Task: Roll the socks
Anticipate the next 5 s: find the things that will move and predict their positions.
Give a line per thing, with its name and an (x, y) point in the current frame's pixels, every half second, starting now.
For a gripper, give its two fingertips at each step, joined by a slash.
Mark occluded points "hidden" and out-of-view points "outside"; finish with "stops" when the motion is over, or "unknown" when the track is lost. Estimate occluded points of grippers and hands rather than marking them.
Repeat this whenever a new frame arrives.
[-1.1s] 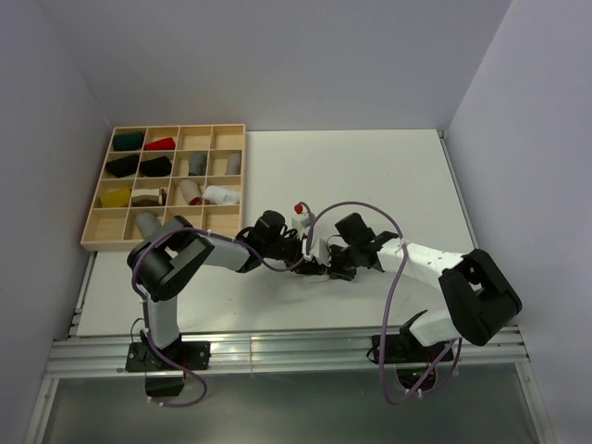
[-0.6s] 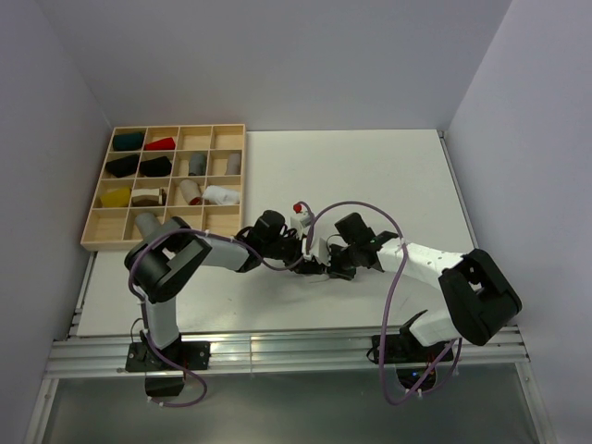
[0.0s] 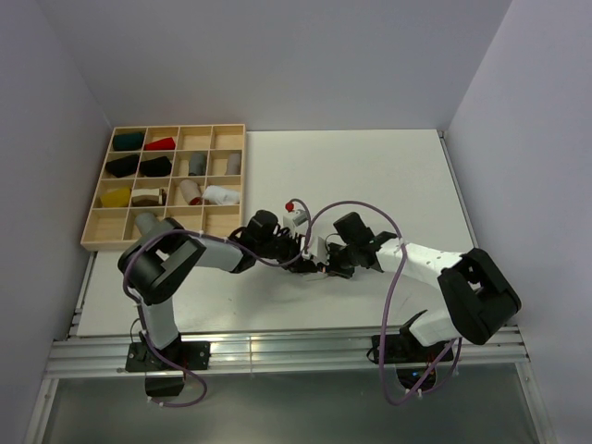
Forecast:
white sock: (314, 269) (313, 267) (312, 265) (312, 263) hidden hidden hidden hidden (326, 250) (292, 229) hidden
robot's left gripper: (310, 265)/(316, 269) (299, 264)/(307, 268) (276, 246)/(286, 250) (289, 259)/(301, 269) (302, 253)/(317, 270) (308, 252)/(320, 272) (311, 254)/(319, 269) (316, 261)/(319, 266) (316, 259)/(320, 264) (287, 238)/(292, 242) (204, 229)/(210, 227)
robot's right gripper: (330, 273)/(330, 266) (330, 273)/(330, 266) (327, 270)/(327, 264) (323, 269)/(323, 263) (323, 269)/(324, 263) (323, 269)/(324, 264) (325, 268)/(326, 264) (326, 268)/(327, 263) (342, 259)/(344, 250) (351, 239)/(355, 231) (351, 223)/(356, 215)

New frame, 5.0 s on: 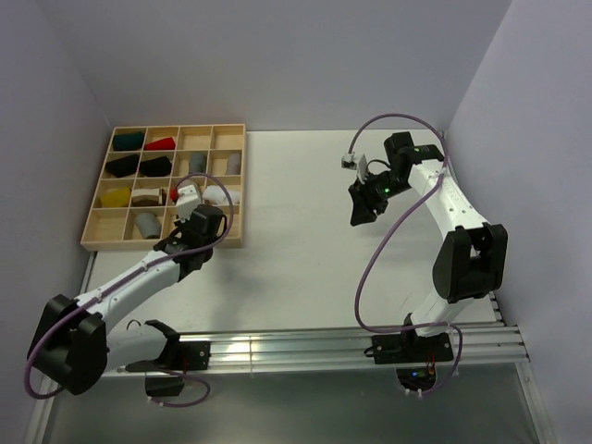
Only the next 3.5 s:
robot's left gripper: (200, 231)/(206, 229) (173, 229)/(179, 226) (172, 225)/(178, 222) (185, 229)/(191, 227) (185, 227)/(196, 224) (183, 226)/(200, 221) (184, 216)/(202, 210) (202, 194)/(223, 188)
robot's right gripper: (351, 223)/(356, 215) (352, 227)/(357, 219) (353, 234)/(357, 227) (355, 238)/(359, 231) (356, 241)/(360, 234) (356, 241)/(360, 234) (356, 240)/(360, 233) (362, 222)/(370, 214)

